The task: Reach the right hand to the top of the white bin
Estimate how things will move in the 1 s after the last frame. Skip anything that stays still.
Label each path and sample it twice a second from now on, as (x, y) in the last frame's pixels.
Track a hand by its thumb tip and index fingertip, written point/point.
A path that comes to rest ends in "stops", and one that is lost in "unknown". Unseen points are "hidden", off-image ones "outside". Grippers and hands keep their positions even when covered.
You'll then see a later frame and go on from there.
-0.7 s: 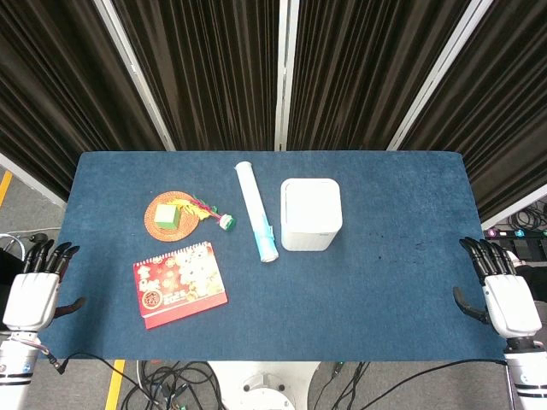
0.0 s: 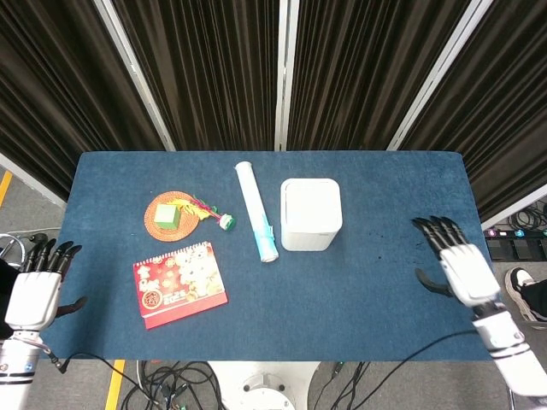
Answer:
right hand: (417, 269)/(413, 220) (349, 253)/(332, 215) (335, 243)/(316, 209)

